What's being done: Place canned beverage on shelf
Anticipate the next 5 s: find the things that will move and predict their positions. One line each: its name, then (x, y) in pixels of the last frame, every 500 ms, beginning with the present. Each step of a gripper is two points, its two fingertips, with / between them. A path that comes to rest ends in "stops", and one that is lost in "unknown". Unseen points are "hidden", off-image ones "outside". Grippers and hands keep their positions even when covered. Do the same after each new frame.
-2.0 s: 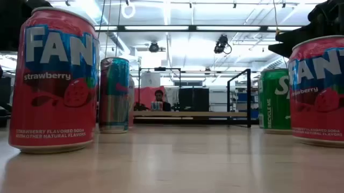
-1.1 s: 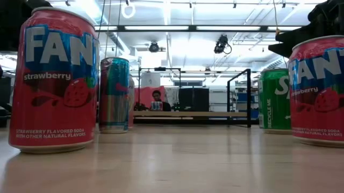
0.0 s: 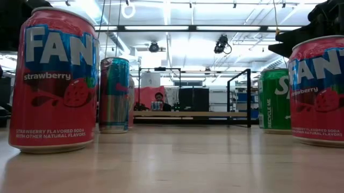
robot's left gripper: (96, 49)/(81, 34) (96, 49)/(81, 34) (96, 50)/(83, 26) (95, 51)/(84, 25) (97, 46)/(87, 23) (95, 20)/outside (105, 12)/outside (132, 11)/outside (142, 5)/outside (142, 5)/outside (142, 3)/outside
robot's right gripper: (274, 40)/(267, 49) (274, 40)/(267, 49) (274, 40)/(267, 49) (274, 40)/(267, 49) (273, 36)/(267, 46) (270, 25)/(267, 36) (265, 27)/(262, 37) (246, 31)/(245, 38) (236, 37)/(234, 45) (247, 53)/(247, 61) (256, 64)/(266, 71)

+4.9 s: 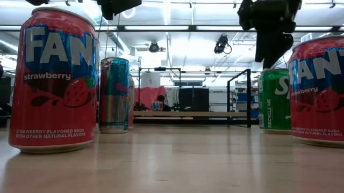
green Sprite can: (278, 101) (278, 101) (278, 101) (278, 101) (277, 101) (267, 96) (245, 86) (229, 73) (213, 69) (204, 70) (205, 76)
robot's left gripper: (142, 2)/outside (145, 4)/outside (144, 2)/outside (143, 2)/outside (143, 1)/outside (143, 1)/outside (143, 1)/outside (144, 3)/outside (144, 5)/outside (144, 7)/outside (142, 17)/outside
robot's right gripper: (257, 63)/(265, 71) (264, 71)/(278, 78) (271, 79)/(280, 85) (284, 98)/(290, 103) (281, 101)/(285, 105) (275, 99)/(281, 103) (244, 84)/(254, 91) (225, 71)/(236, 79) (211, 60)/(222, 70) (196, 70)/(207, 75) (204, 78)/(217, 81)

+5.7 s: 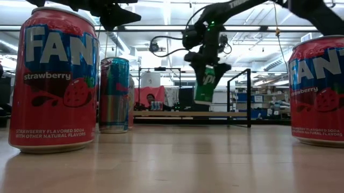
green Sprite can: (205, 85) (203, 90) (209, 91) (210, 92) (207, 92) (205, 92) (207, 95) stops
robot's left gripper: (141, 18)/outside (141, 20)/(137, 2) (140, 24)/(136, 7) (140, 24)/(136, 7) (137, 32)/(133, 16) (135, 36)/(130, 22) (134, 37)/(130, 23) stops
robot's right gripper: (199, 85)/(213, 89) (198, 90)/(211, 92) (203, 92)/(216, 93) (204, 92)/(218, 93) (199, 92)/(215, 93) (196, 93)/(213, 95) (199, 97)/(216, 99) (198, 99)/(216, 100) (195, 95)/(213, 97) (195, 88)/(212, 90) (197, 82)/(214, 85)

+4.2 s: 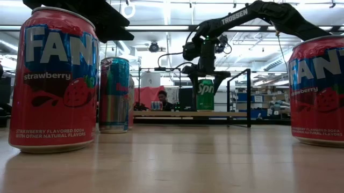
robot's left gripper: (134, 38)/(129, 23) (134, 38)/(129, 24) (134, 38)/(129, 24) (134, 38)/(129, 24) (134, 37)/(129, 23) (137, 32)/(132, 17) (139, 30)/(136, 14) (139, 31)/(137, 15) (142, 19)/(142, 8) (143, 10)/outside outside
robot's right gripper: (195, 93)/(213, 96) (195, 83)/(212, 86) (196, 82)/(213, 85) (198, 62)/(214, 66) (198, 28)/(213, 37) (201, 7)/(212, 19) (212, 12)/(227, 26) (254, 14)/(270, 29) (292, 20)/(317, 32) (280, 29)/(325, 34) (289, 34)/outside

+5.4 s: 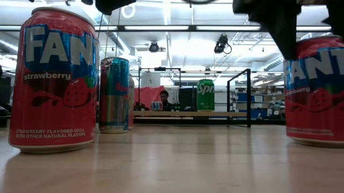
red strawberry Fanta can: (320, 92) (323, 92) (323, 92) (321, 92) (297, 91) (267, 89) (238, 87) (217, 73) (209, 66) (206, 71) (205, 79)
robot's left gripper: outside (136, 1)/outside (136, 2)/outside (136, 4)/outside (136, 4)/outside (135, 7)/outside (131, 21)/(117, 7) (131, 25)/(121, 14) (131, 26)/(124, 20) (133, 18)/(128, 9) (132, 19)/(127, 10)
robot's right gripper: (292, 59)/outside (289, 71)/(343, 68) (296, 83)/outside (307, 103)/outside (306, 97)/outside (269, 83)/(302, 85) (227, 90)/(251, 94) (207, 74)/(225, 79) (200, 68)/(218, 74) (193, 59)/(209, 66) (199, 82)/(214, 85)

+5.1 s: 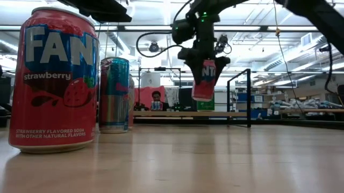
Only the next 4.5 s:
red strawberry Fanta can: (204, 80) (204, 86) (205, 87) (207, 89) (209, 92) (210, 92) (210, 93) (211, 93) (209, 93) (208, 93)
robot's left gripper: (132, 20)/(127, 11) (129, 27)/(123, 19) (129, 28)/(123, 19) (128, 30)/(122, 22) stops
robot's right gripper: (198, 84)/(213, 86) (200, 90)/(213, 89) (201, 92)/(214, 91) (202, 92)/(215, 92) (205, 98)/(218, 97) (204, 99)/(219, 97) (204, 96)/(219, 95) (205, 96)/(220, 94) (200, 91)/(215, 90) (191, 76)/(206, 78)

